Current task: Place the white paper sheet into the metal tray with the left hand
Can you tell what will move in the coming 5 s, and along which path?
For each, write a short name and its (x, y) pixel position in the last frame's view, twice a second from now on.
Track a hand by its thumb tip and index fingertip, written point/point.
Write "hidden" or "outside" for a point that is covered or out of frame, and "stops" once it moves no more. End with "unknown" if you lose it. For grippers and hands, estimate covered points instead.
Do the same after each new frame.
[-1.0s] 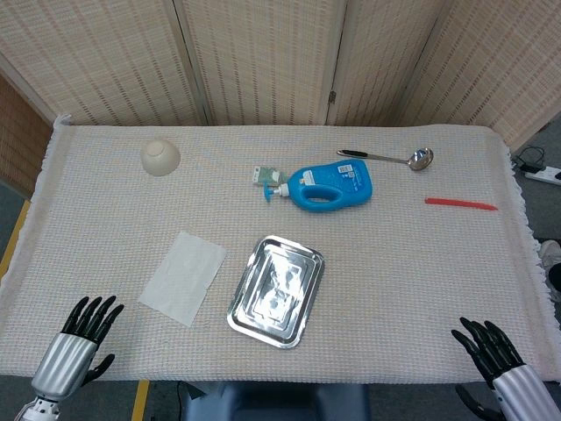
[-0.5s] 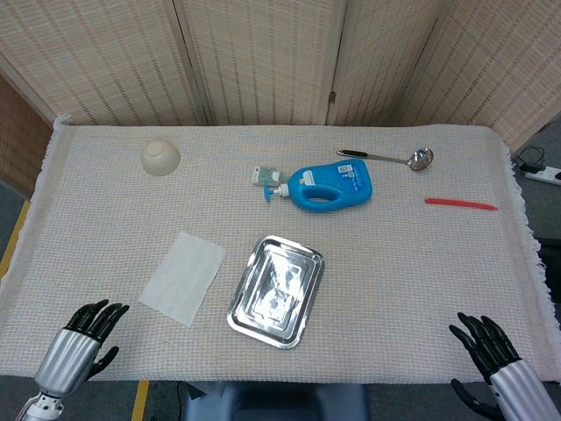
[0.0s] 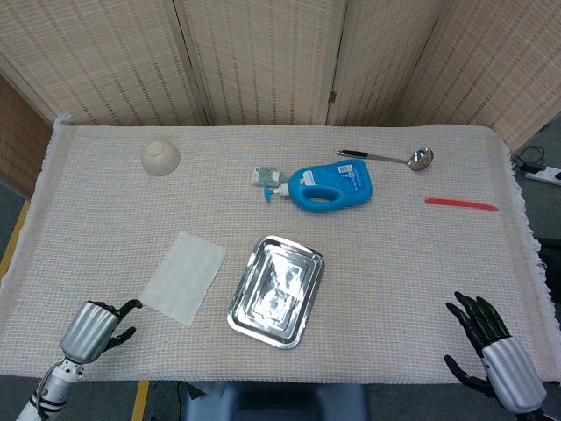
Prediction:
white paper sheet: (184, 277) (184, 277) (184, 277) (184, 277) (186, 276) (187, 270) (192, 269) (230, 288) (258, 303) (273, 303) (278, 291)
left robot hand: (134, 329)/(141, 305) (147, 318)/(154, 300) (154, 322)/(163, 303) (164, 320)/(172, 301) (173, 316)/(179, 300) (177, 304)/(180, 298) (182, 305)/(186, 301) (221, 322)/(226, 318) (255, 338)/(263, 332) (269, 337)/(278, 332) (274, 327)/(282, 321)
right robot hand: (446, 357)/(447, 303) (449, 345)/(451, 291) (451, 345)/(455, 291) (453, 344)/(458, 291) (455, 343)/(461, 289) (455, 343)/(461, 289) (456, 347)/(462, 293) (478, 350)/(494, 294) (501, 354)/(528, 297) (502, 353)/(529, 295) (507, 349)/(534, 291)

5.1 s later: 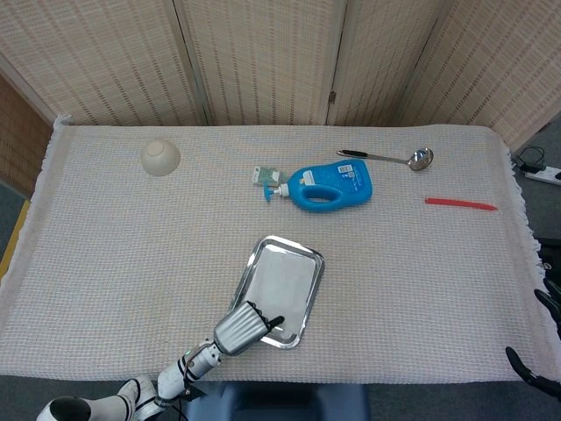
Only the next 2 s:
left robot hand: (274, 325)/(283, 319) (267, 330)/(287, 311) (262, 332)/(288, 308) (227, 327)/(252, 297) (99, 325)/(94, 273)
right robot hand: (508, 348)/(535, 290) (507, 348)/(534, 290) (505, 351)/(532, 293) (494, 353)/(515, 296) (470, 352)/(479, 297)

